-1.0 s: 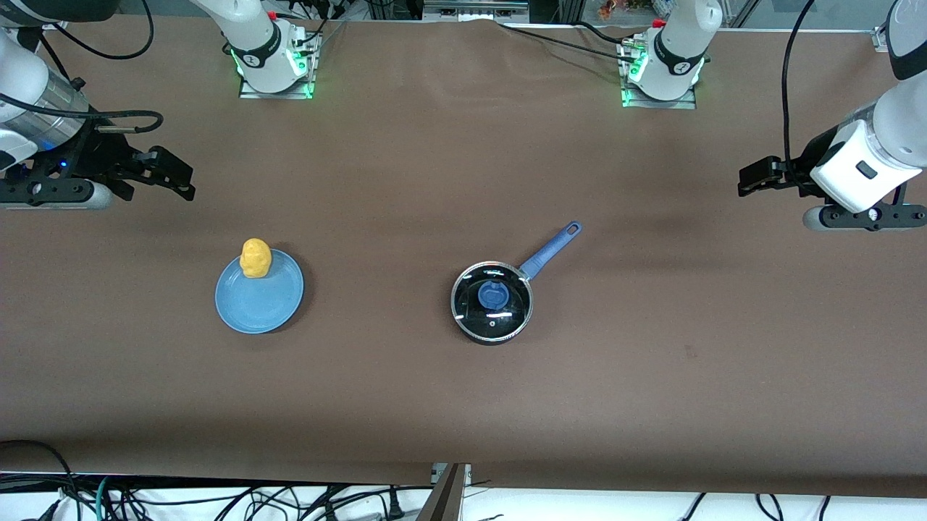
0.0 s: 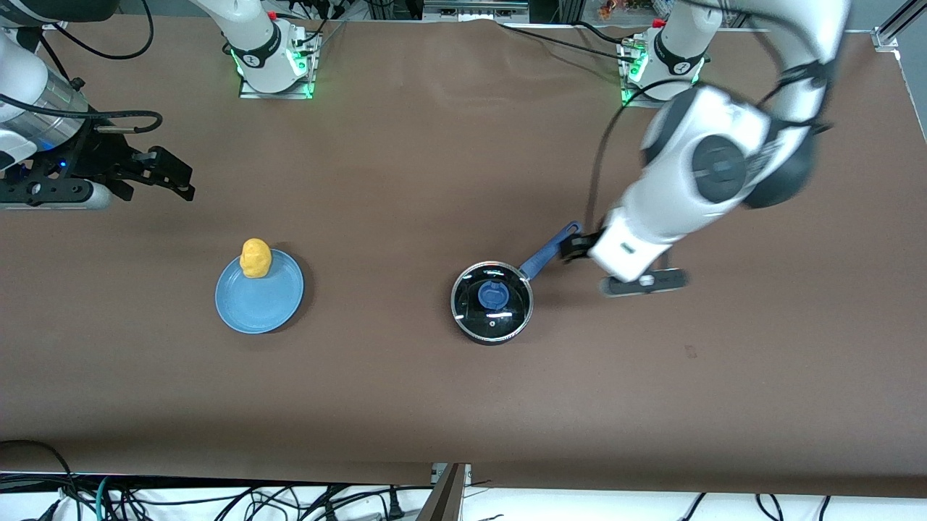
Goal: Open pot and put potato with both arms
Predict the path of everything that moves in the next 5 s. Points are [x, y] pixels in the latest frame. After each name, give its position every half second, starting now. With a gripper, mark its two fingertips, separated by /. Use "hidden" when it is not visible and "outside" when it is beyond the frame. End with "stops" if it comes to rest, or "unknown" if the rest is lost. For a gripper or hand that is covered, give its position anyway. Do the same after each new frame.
glass lid with blue knob: [491, 301] [491, 301] [491, 301] [491, 301] [491, 301] [491, 301] [491, 301] [492, 301] [493, 301] [521, 310] [596, 316]
robot's left gripper: [568, 257]/[614, 253] [490, 279]/[534, 272] [471, 290]/[514, 288] [467, 293]/[510, 293] [468, 295]/[510, 298] [467, 297]/[509, 300] [470, 296]/[512, 300] [476, 298]/[506, 301] [479, 299]/[508, 301] [498, 302]/[529, 305] [598, 312]/[628, 321]
robot's right gripper: [133, 195]/[189, 195] [133, 195]/[189, 195] [133, 195]/[189, 195] [133, 195]/[189, 195] [133, 195]/[189, 195] [133, 196]/[189, 196] [133, 198]/[188, 199] [133, 198]/[188, 199] [158, 222]/[210, 224] [199, 246]/[243, 249] [218, 244]/[258, 247]

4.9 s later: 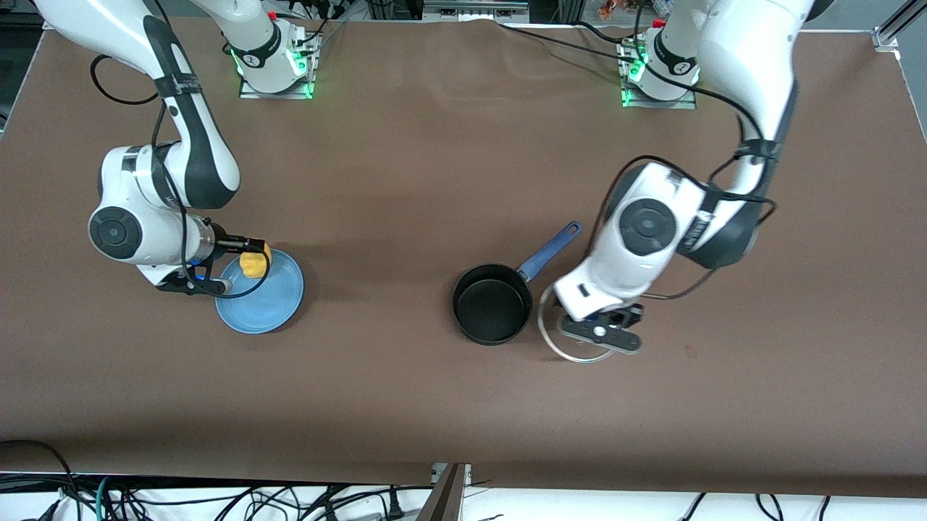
glass lid with blue knob: [581, 320] [649, 301] [700, 302] [705, 295] stops
yellow potato: [255, 258] [255, 258] [255, 258] [312, 263] [372, 271] [435, 283] [498, 295] [508, 299] stops
robot's left gripper: [575, 314]/[605, 323] [646, 297]/[675, 304] [697, 296]/[724, 306] [701, 284]/[728, 292] [685, 276]/[725, 287] [697, 248]/[746, 253] [722, 192]/[780, 194] [716, 184]/[773, 185] [719, 190]/[775, 190] stops
robot's right gripper: [216, 243]/[256, 246] [228, 254]/[266, 257] [240, 256]/[266, 258] [264, 262]/[291, 266] [411, 266]/[436, 278] [479, 292]/[500, 303] [471, 289]/[503, 305] [417, 293]/[455, 305] [255, 281]/[299, 282] [157, 177]/[207, 177] [139, 169]/[191, 168]

